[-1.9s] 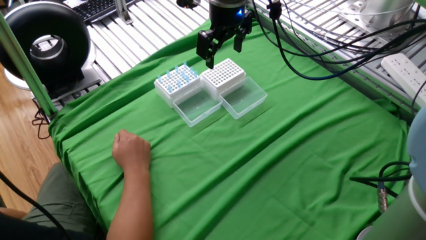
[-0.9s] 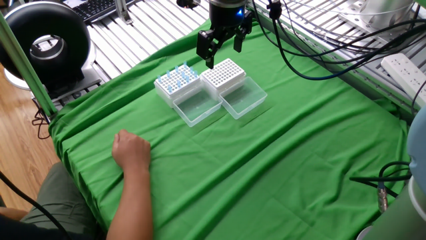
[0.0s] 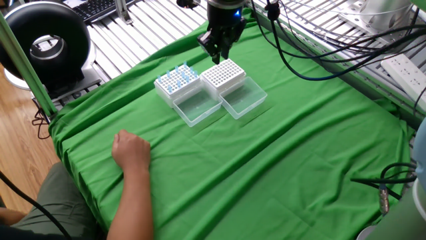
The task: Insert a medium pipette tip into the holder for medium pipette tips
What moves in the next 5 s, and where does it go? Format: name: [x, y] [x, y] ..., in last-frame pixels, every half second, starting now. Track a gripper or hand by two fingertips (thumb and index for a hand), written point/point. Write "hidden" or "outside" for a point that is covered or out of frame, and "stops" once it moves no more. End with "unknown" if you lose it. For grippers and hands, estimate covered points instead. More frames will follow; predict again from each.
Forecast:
human hand: [116, 135]/[123, 131] [116, 135]/[123, 131] [118, 134]/[123, 131] [127, 128]/[125, 127] [133, 126]/[139, 128] stops
gripper: [218, 61]/[218, 61] [207, 63]/[207, 63] [192, 72]/[193, 72] [183, 80]/[184, 80] [178, 86]/[191, 77] [181, 90]/[193, 80] [175, 86]/[186, 76] [167, 84]/[178, 75] [162, 85]/[172, 77] [161, 87]/[171, 80] [163, 90]/[172, 83]

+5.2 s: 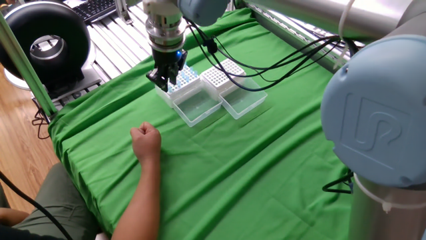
white pipette tip box with clear open lid: [187, 95] [187, 95] [187, 95] [188, 95] [189, 96] [187, 97] [182, 99] [160, 112] stops
white pipette tip box with clear open lid: [233, 88] [233, 88] [233, 88] [233, 88] [234, 88] [232, 88] [226, 89] [206, 101] stops
blue pipette tip: [170, 91] [170, 91] hidden hidden [172, 87] [179, 77] [192, 68] [205, 69] [207, 70] [210, 71] [213, 72]
blue pipette tip: hidden hidden hidden hidden [161, 81] [160, 82] [156, 81] [134, 95] stops
human hand: [134, 129]/[142, 128] [134, 129]/[142, 128] [134, 129]/[142, 128] [134, 129]/[142, 128] [134, 129]/[142, 128] [155, 118]/[164, 117] [205, 103]/[213, 98] [186, 115]/[192, 111] stops
gripper: [164, 91]/[172, 84] [166, 94]/[173, 88] [171, 92]/[171, 92] [171, 91]/[171, 90] [173, 83]/[173, 83] [175, 71]/[175, 71] [191, 63]/[191, 63] [204, 64]/[204, 64] [206, 65]/[207, 65] [209, 65]/[209, 65] [212, 67]/[213, 67]

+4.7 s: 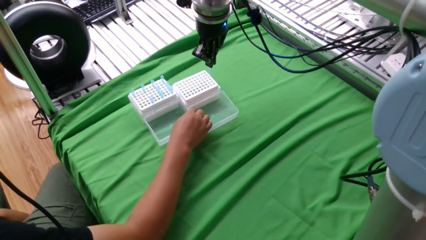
white pipette tip box with clear open lid: [160, 112] [160, 112] [160, 112] [160, 112] [160, 112] [160, 112] [160, 112] [175, 104] [185, 100] [186, 100] [191, 99]
white pipette tip box with clear open lid: [206, 101] [204, 98] [204, 98] [204, 98] [204, 98] [204, 98] [204, 98] [217, 91] [224, 86] [224, 85] [230, 84]
blue pipette tip: [211, 71] [214, 73] [214, 74] [214, 75] [214, 77] [212, 80] [212, 80] [224, 73] [230, 67] [231, 66] [237, 67]
blue pipette tip: [134, 95] [134, 95] [134, 95] [134, 95] [134, 95] [134, 95] [134, 95] [148, 88] [157, 85] [159, 86] [164, 86]
human hand: [186, 115]/[192, 110] [185, 113]/[191, 108] [184, 113]/[190, 108] [184, 113]/[190, 108] [184, 113]/[190, 108] [184, 113]/[190, 108] [184, 113]/[190, 108] [198, 105]/[205, 100] [208, 99]/[214, 93] [210, 99]/[216, 93] [214, 100]/[221, 94]
gripper: [210, 66]/[210, 65] [213, 68]/[213, 67] [213, 69]/[213, 69] [213, 70]/[213, 70] [213, 71]/[213, 71] [209, 79]/[215, 71] [209, 81]/[215, 73] [193, 82]/[200, 75] [171, 85]/[180, 79] [163, 85]/[171, 78] [162, 85]/[170, 79]

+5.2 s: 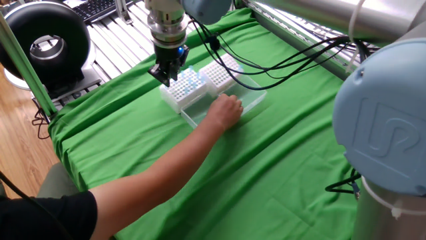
gripper: [165, 86]/[173, 80] [172, 87]/[180, 80] [167, 87]/[175, 80] [160, 85]/[168, 78] [160, 84]/[168, 78] [159, 85]/[167, 79] [160, 84]/[168, 78] [160, 85]/[167, 78] [159, 85]/[166, 80] [160, 86]/[165, 82] [166, 85]/[166, 85]

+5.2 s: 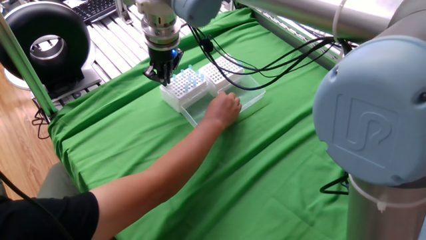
white pipette tip box with clear open lid: [193, 97] [193, 97] [193, 97] [193, 97] [195, 99] [195, 99] [195, 99] [188, 103] [177, 108] [182, 109] [184, 111]
white pipette tip box with clear open lid: [232, 83] [231, 83] [231, 83] [231, 83] [230, 83] [230, 83] [230, 83] [225, 86] [215, 91] [221, 93] [222, 94]
blue pipette tip: [239, 64] [238, 64] [237, 64] [237, 64] [238, 65] [238, 65] [238, 65] [232, 67] [224, 70] [230, 75] [230, 75]
blue pipette tip: [166, 85] [165, 84] [165, 83] [165, 82] [166, 81] [170, 77] [179, 71] [198, 67] [222, 65] [224, 68] [225, 69]
human hand: [216, 99]/[222, 93] [216, 99]/[222, 93] [216, 99]/[222, 93] [216, 99]/[222, 93] [183, 101]/[187, 93] [174, 104]/[178, 92] [175, 105]/[182, 92] [184, 106]/[191, 95] [198, 107]/[204, 101] [202, 109]/[209, 103] [204, 110]/[210, 103]
gripper: [166, 85]/[167, 84] [167, 81]/[167, 81] [165, 79]/[165, 79] [164, 78]/[164, 78] [165, 76]/[165, 76] [167, 73]/[167, 73] [176, 66]/[177, 66] [200, 56]/[201, 56] [220, 58]/[220, 58] [222, 63]/[223, 63] [224, 64]/[224, 64]

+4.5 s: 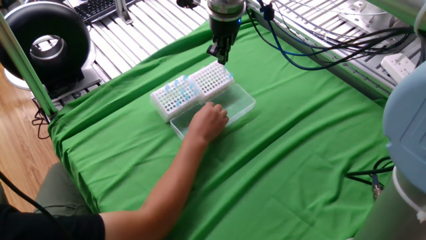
gripper: [222, 63]/[223, 62] [224, 64]/[224, 64] [223, 65]/[223, 65] [223, 65]/[223, 65] [223, 65]/[223, 65] [222, 66]/[222, 66] [220, 70]/[222, 67] [220, 75]/[223, 70] [217, 76]/[221, 70] [193, 78]/[198, 72] [170, 84]/[177, 79]

